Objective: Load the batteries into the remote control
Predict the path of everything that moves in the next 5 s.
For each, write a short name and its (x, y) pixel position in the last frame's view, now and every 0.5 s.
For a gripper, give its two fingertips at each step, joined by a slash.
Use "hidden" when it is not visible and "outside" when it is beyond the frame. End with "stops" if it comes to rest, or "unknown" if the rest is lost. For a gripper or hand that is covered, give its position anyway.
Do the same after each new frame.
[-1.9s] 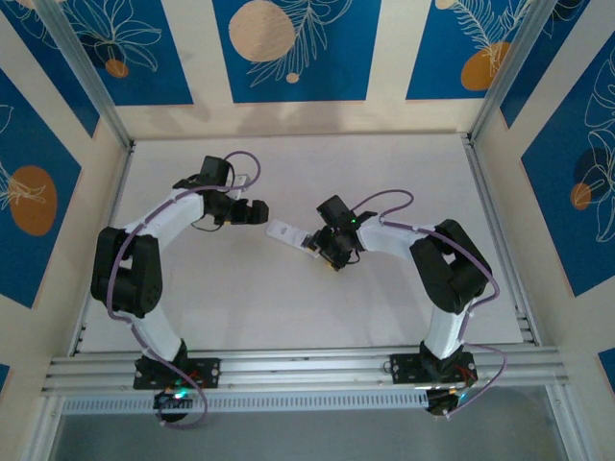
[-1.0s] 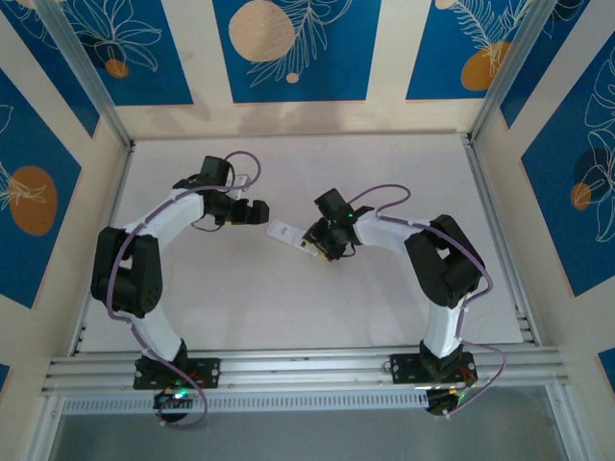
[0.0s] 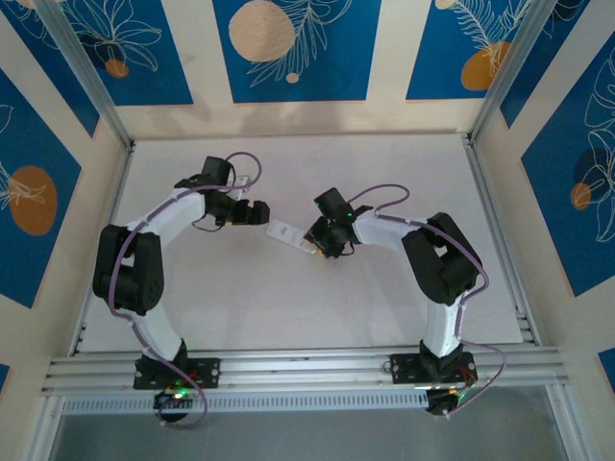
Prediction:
robot's left gripper: (239, 220)/(266, 219) (239, 221)/(266, 219) (240, 222)/(266, 221) (240, 222)/(266, 221) (240, 222)/(266, 221) (240, 222)/(266, 221) (251, 227)/(268, 223) (263, 239)/(275, 236) stops
robot's right gripper: (310, 240)/(319, 248) (313, 237)/(321, 244) (313, 241)/(324, 251) (309, 246)/(318, 255) (308, 244)/(316, 251) (312, 238)/(318, 243) (311, 234)/(318, 239) (311, 236)/(320, 240) (319, 230)/(333, 236) (318, 240)/(330, 244) (317, 238)/(326, 242)

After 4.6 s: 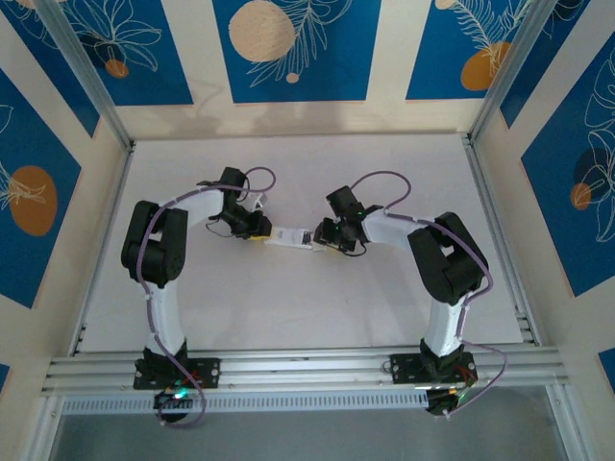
robot's right gripper: (318, 240)/(329, 243) (317, 238)/(326, 242) (316, 234)/(322, 238) (315, 233)/(323, 238) (308, 237)/(318, 242) (307, 236)/(318, 240) (312, 235)/(323, 237) (310, 227)/(326, 231) (314, 237)/(328, 250) (308, 237)/(317, 247) (308, 240)/(314, 247)

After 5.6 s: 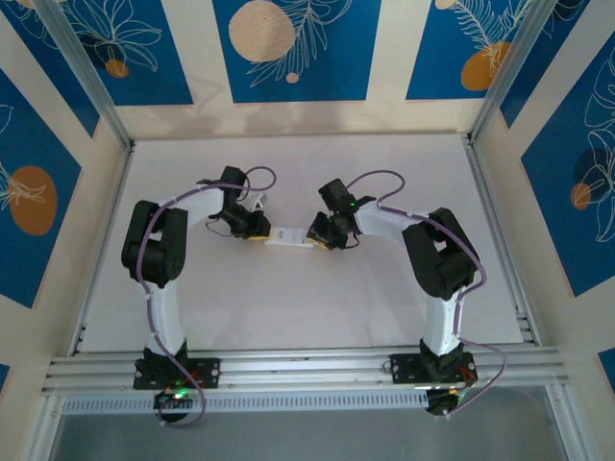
white battery cover: (308, 239) (309, 238) (311, 237) (310, 234) (309, 232) (303, 235) (297, 238) (293, 239) (290, 238) (287, 237) (317, 203)
robot's left gripper: (266, 238)/(270, 238) (266, 238)/(270, 238) (266, 239)/(270, 238) (266, 240)/(270, 240) (266, 241)/(270, 240) (266, 240)/(270, 239) (267, 240)/(270, 239) (267, 240)/(270, 239) (267, 240)/(270, 239) (267, 240)/(270, 239) (261, 224)/(278, 223)
robot's right gripper: (313, 238)/(320, 242) (311, 238)/(319, 242) (311, 237)/(318, 242) (311, 235)/(317, 238) (312, 232)/(317, 235) (308, 214)/(313, 216) (299, 218)/(310, 222) (284, 226)/(292, 226) (284, 236)/(291, 235) (286, 236)/(287, 235) (305, 204)/(306, 204)

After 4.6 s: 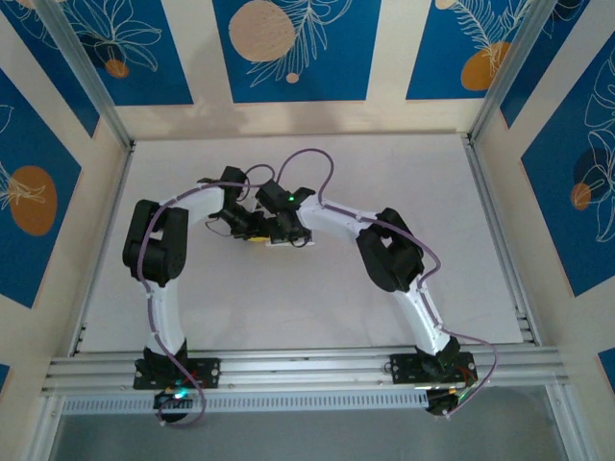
white battery cover: (286, 236) (324, 195) (328, 173) (325, 163) (323, 166) (322, 176) hidden hidden hidden hidden (332, 206)
robot's left gripper: (267, 240)/(270, 239) (260, 203)/(279, 206) (310, 152)/(320, 182) (333, 146)/(339, 181) (335, 153)/(338, 172) (328, 162)/(331, 181) (328, 175)/(330, 194) (323, 177)/(325, 196) (322, 179)/(323, 198) (323, 180)/(324, 198) (304, 175)/(311, 217)
robot's right gripper: (286, 236)/(287, 235) (315, 189)/(316, 189) (325, 159)/(326, 160) (324, 150)/(324, 150) (323, 152)/(323, 153) (322, 163)/(330, 166) (318, 178)/(324, 179) (317, 181)/(320, 181) (316, 183)/(320, 184) (315, 184)/(318, 185) (330, 199)/(332, 200)

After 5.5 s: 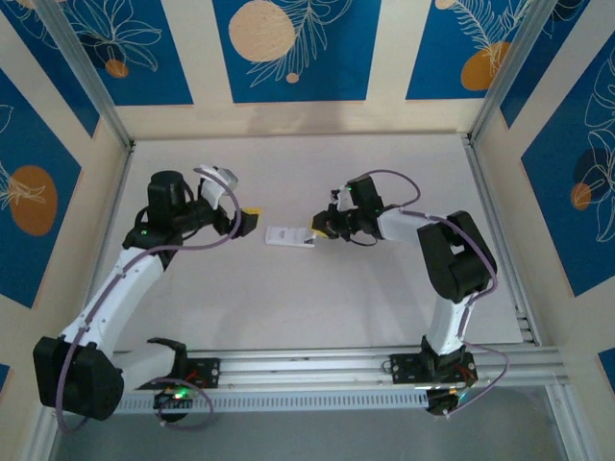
white battery cover: (310, 233) (308, 234) (307, 234) (307, 235) (307, 235) (307, 236) (308, 238) (310, 239) (313, 240) (317, 242) (320, 244)
robot's left gripper: (238, 186)/(261, 210) (241, 202)/(262, 214) (241, 203)/(262, 215) (241, 203)/(262, 216) (241, 204)/(262, 217) (241, 204)/(262, 217) (241, 204)/(262, 217) (241, 204)/(262, 217) (241, 205)/(262, 217) (256, 225)/(275, 220) (262, 230)/(283, 227)
robot's right gripper: (310, 227)/(312, 228) (309, 228)/(310, 229) (307, 228)/(309, 229) (307, 229)/(308, 230) (307, 230)/(308, 231) (307, 231)/(308, 232) (307, 231)/(309, 233) (310, 234)/(315, 238) (311, 235)/(319, 239) (311, 227)/(322, 234) (321, 238)/(333, 244)

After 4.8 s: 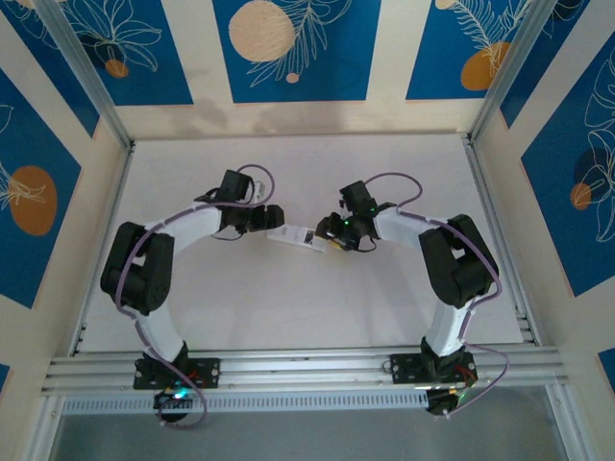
robot's left gripper: (260, 225)/(281, 221) (266, 233)/(284, 230) (269, 233)/(284, 230) (270, 233)/(283, 232) stops
robot's right gripper: (319, 235)/(331, 241) (318, 241)/(330, 247) (315, 241)/(326, 247) (315, 239)/(325, 245) (315, 236)/(325, 241) (312, 234)/(322, 239) (314, 232)/(323, 236) (315, 230)/(323, 234) (312, 218)/(324, 223) (314, 239)/(328, 247) (311, 239)/(324, 248)

